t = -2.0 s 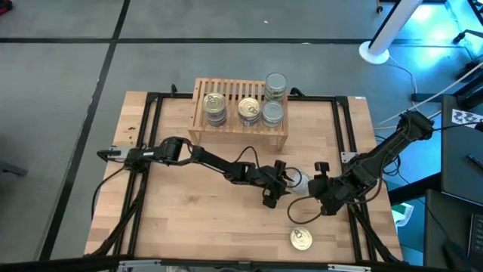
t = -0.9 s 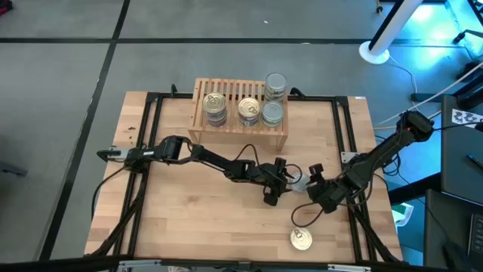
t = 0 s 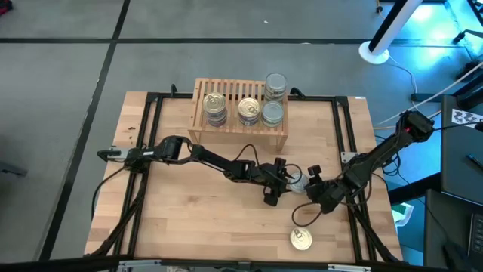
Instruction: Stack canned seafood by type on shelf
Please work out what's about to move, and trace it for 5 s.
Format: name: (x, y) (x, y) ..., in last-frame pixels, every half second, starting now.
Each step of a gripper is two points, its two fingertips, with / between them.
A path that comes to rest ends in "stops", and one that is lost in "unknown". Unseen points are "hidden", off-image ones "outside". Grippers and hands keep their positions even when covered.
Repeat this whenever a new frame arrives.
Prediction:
silver can with white label: (299, 182) (296, 181) (293, 182) (293, 185) (292, 186) (289, 187) (287, 187) (288, 183) (290, 177) (283, 137) (277, 118)
robot's left gripper: (295, 180)/(292, 191) (295, 180)/(292, 191) (295, 185)/(292, 196) (294, 189)/(290, 199) (291, 190)/(286, 198) (290, 189)/(285, 197) (289, 187)/(285, 194) (288, 190)/(286, 195) (292, 178)/(290, 183) (286, 137)/(285, 142) (280, 118)/(279, 123)
robot's right gripper: (308, 195)/(305, 188) (304, 189)/(303, 185) (300, 191)/(300, 190) (297, 194)/(296, 194) (295, 194)/(295, 194) (291, 194)/(291, 194) (289, 194)/(289, 194) (290, 198)/(289, 194) (301, 190)/(299, 183) (303, 176)/(302, 168) (300, 160)/(299, 153)

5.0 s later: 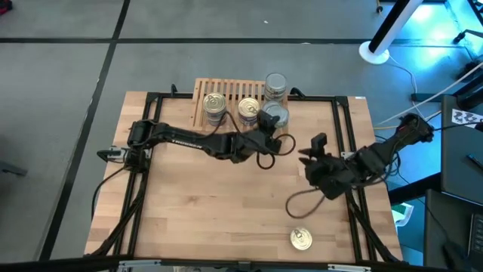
robot's right gripper: (300, 160)/(299, 153) (290, 138)/(290, 131) (281, 132)/(280, 125) (281, 127)/(281, 119) (281, 128)/(280, 120) (282, 128)/(281, 120) (282, 128)/(281, 120) (282, 128)/(281, 120) (282, 128)/(281, 120) stops

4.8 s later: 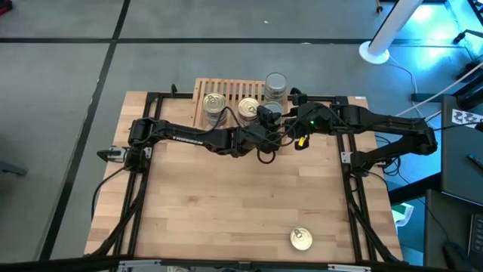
robot's left gripper: (281, 114)/(280, 125) (283, 114)/(282, 124) (283, 114)/(282, 124) (284, 112)/(284, 122) (285, 116)/(284, 126) (286, 120)/(285, 131) (281, 125)/(281, 134) (274, 112)/(274, 122) (272, 109)/(273, 118) (277, 128)/(278, 138) (283, 160)/(285, 172)
robot's right gripper: (283, 123)/(283, 116) (282, 127)/(281, 119) (282, 125)/(281, 118) (283, 118)/(283, 111) (285, 113)/(286, 106) (287, 111)/(288, 104) (293, 112)/(294, 105) (294, 114)/(295, 106) (294, 114)/(294, 107) (291, 133)/(291, 125) (302, 182)/(302, 174)

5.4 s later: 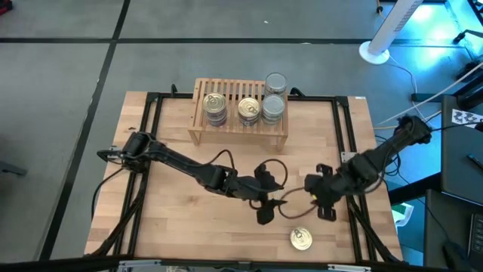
robot's right gripper: (312, 202)/(312, 194) (308, 228)/(306, 220) (307, 225)/(306, 217) (305, 227)/(306, 215) (306, 227)/(306, 217) (307, 228)/(308, 218) (306, 229)/(307, 219) (305, 229)/(305, 219) (303, 228)/(303, 218) stops

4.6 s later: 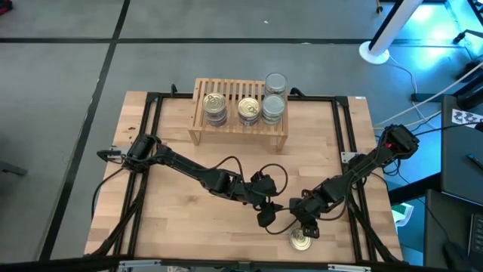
can with gold pull-tab lid: (301, 238) (300, 236) (298, 235) (297, 234) (296, 233) (295, 232) (292, 228) (283, 216) (274, 200) (273, 193) (272, 188)
robot's left gripper: (279, 195)/(282, 207) (279, 195)/(282, 207) (280, 193)/(283, 205) (280, 193)/(283, 205) (280, 193)/(283, 205) (280, 192)/(283, 205) (274, 190)/(276, 202) (256, 184)/(259, 196) (236, 190)/(241, 201) (251, 194)/(252, 207) (263, 197)/(260, 209)
robot's right gripper: (303, 228)/(303, 218) (300, 225)/(300, 214) (296, 221)/(297, 210) (297, 224)/(298, 213) (296, 220)/(296, 215) (296, 220)/(296, 215) (294, 218)/(294, 218) (285, 207)/(285, 207) (278, 190)/(278, 190) (277, 185)/(277, 185) (277, 179)/(277, 179)

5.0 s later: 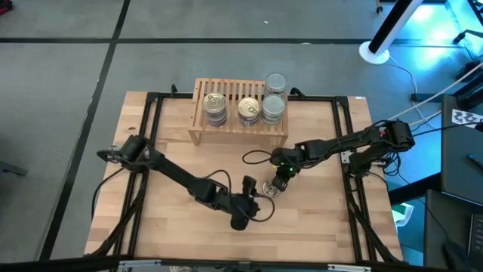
can with gold pull-tab lid: (272, 188) (274, 187) (282, 184) (282, 184) (279, 184) (278, 184) (278, 184) (278, 185) (278, 186) (277, 186) (275, 191)
robot's left gripper: (263, 197)/(260, 209) (266, 193)/(262, 202) (271, 189)/(267, 198) (275, 180)/(274, 191) (276, 180)/(275, 191) (275, 175)/(275, 187) (276, 176)/(275, 187) (276, 173)/(275, 187) (277, 177)/(275, 191) (273, 178)/(273, 192) (273, 183)/(272, 192)

